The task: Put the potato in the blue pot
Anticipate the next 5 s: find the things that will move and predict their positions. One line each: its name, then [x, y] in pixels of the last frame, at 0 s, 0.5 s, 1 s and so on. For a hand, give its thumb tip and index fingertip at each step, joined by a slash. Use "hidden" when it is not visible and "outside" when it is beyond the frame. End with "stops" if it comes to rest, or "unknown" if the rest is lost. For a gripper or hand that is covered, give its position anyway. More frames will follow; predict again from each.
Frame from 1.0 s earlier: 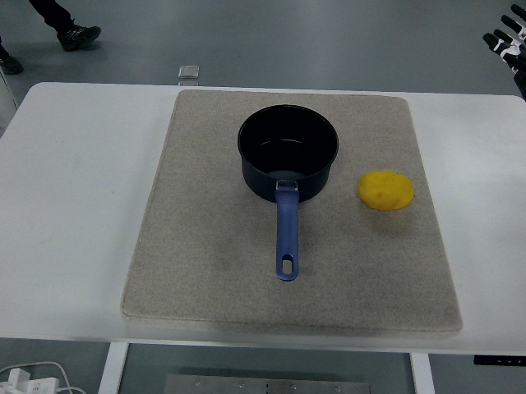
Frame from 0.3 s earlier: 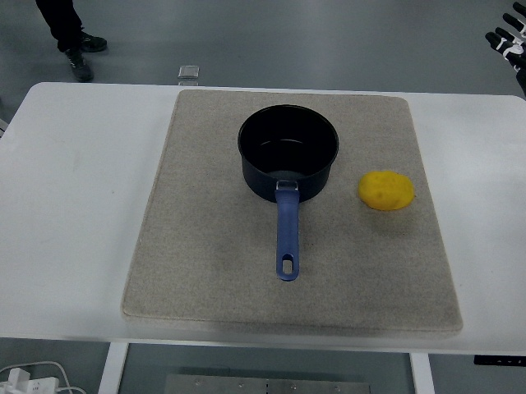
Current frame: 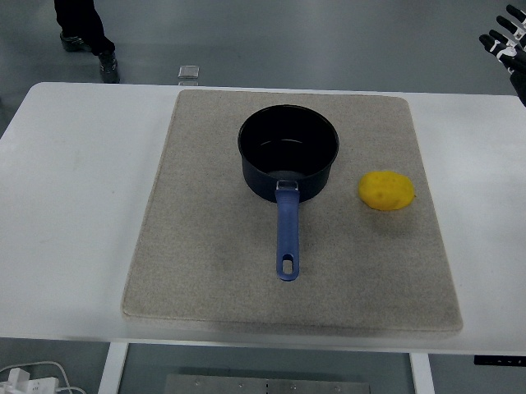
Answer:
yellow potato: [385, 190] [385, 190] [385, 190] [385, 188] [386, 187] [386, 188] [386, 188] [388, 187] [405, 153] [441, 81] [371, 72]
black and white robot hand: [481, 38]/[508, 7] [458, 65]/[482, 26] [414, 141]/[411, 79] [393, 193]/[378, 136] [383, 208]/[367, 153] [378, 211]/[362, 161] [379, 210]/[364, 167] [382, 208]/[366, 166] [397, 174]/[384, 132] [432, 105]/[421, 57] [363, 97]/[349, 47]

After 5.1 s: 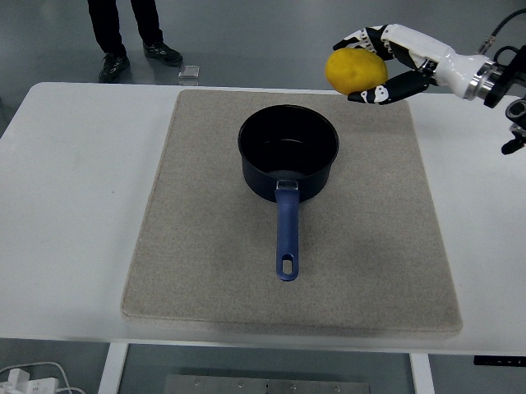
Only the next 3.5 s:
yellow potato: [356, 72] [291, 84] [295, 79] [296, 112] [300, 171] stops
black and white robot hand: [348, 98]/[334, 48] [286, 110]/[266, 61] [289, 105]/[271, 48] [290, 115]/[273, 51] [297, 126]/[283, 64] [324, 105]/[322, 47] [391, 81]/[403, 41] [430, 84]/[427, 46]

